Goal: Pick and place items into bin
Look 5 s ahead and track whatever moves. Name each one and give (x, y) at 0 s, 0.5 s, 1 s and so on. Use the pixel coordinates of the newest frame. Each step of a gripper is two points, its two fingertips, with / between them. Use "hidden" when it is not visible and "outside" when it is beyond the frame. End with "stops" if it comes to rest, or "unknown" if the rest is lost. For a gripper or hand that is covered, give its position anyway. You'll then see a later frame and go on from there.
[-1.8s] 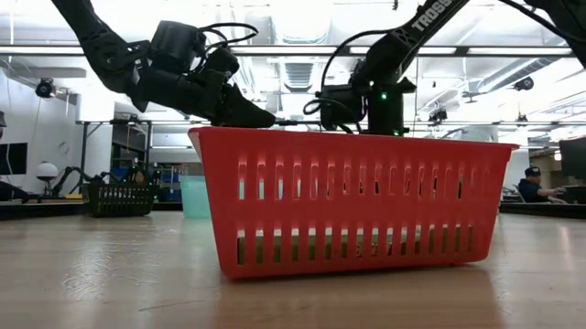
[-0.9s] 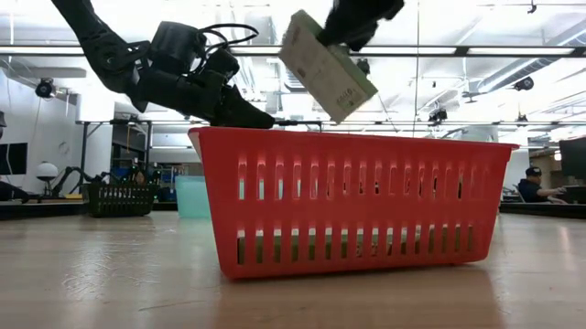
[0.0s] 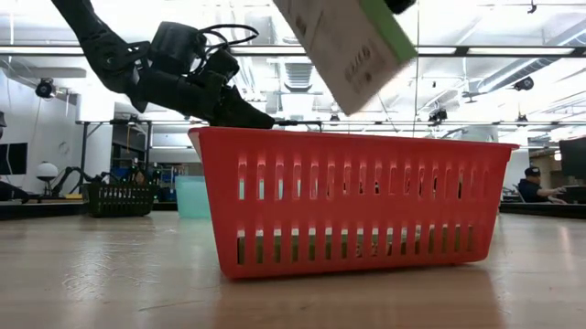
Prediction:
green and white Acer box: (339, 32) (357, 58) (370, 64) (367, 102) (349, 153) (340, 173) (338, 175) (336, 177) (329, 191) (318, 211) (318, 211)
red plastic basket: (353, 201) (353, 201) (353, 201) (353, 201) (351, 200) (349, 200) (347, 200) (345, 200) (331, 200) (309, 200) (309, 200)
robot's right gripper: outside (338, 15)/(338, 15) (358, 17)/(358, 17) (364, 27)/(362, 32) (369, 22)/(358, 39) (394, 39)/(380, 50) (441, 75)/(436, 78) (449, 117)/(449, 117) (396, 131)/(396, 131) (339, 92)/(339, 92) (395, 76)/(395, 76)

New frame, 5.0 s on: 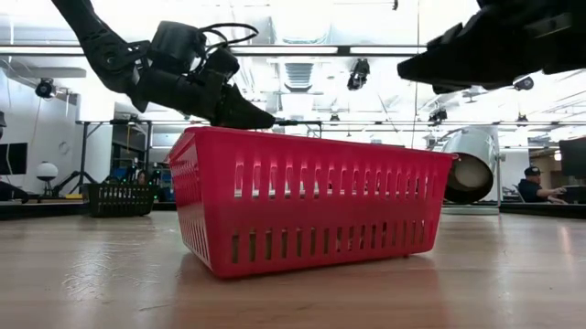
robot's left gripper: (274, 124)/(274, 121) (274, 122)/(274, 118) (261, 110)/(260, 105) (244, 100)/(242, 94) (193, 82)/(187, 72) (184, 76)/(178, 69) (173, 90)/(172, 89) (153, 88)/(153, 88) (134, 70)/(134, 70) (129, 65)/(129, 65) (129, 71)/(129, 71)
robot's right gripper: (395, 76)/(395, 76) (395, 96)/(395, 96) (436, 91)/(436, 91) (450, 99)/(450, 99) (450, 106)/(450, 106) (450, 108)/(450, 108) (450, 108)/(450, 108) (456, 93)/(456, 93) (452, 84)/(452, 84) (455, 79)/(455, 79) (464, 74)/(464, 74)

